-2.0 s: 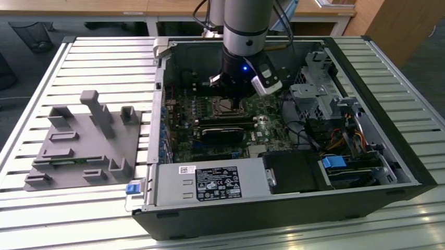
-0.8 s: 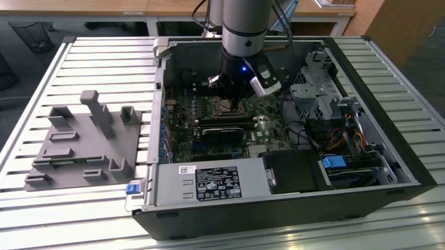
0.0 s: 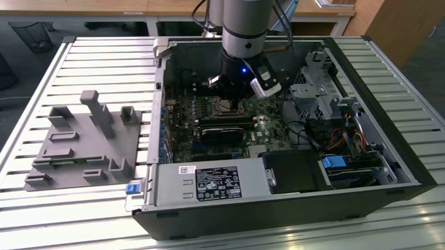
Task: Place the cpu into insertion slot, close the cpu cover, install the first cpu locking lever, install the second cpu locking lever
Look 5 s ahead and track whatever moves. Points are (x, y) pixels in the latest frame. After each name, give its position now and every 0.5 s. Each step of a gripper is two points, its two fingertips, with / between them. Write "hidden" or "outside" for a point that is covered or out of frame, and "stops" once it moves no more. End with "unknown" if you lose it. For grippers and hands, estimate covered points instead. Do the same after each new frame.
gripper: (234, 111)/(233, 111) (233, 112)/(233, 112) (231, 113)/(231, 113) (231, 113)/(231, 113) (230, 113)/(230, 113) (228, 113)/(228, 113) (225, 114)/(225, 114) (225, 115)/(225, 115) stops

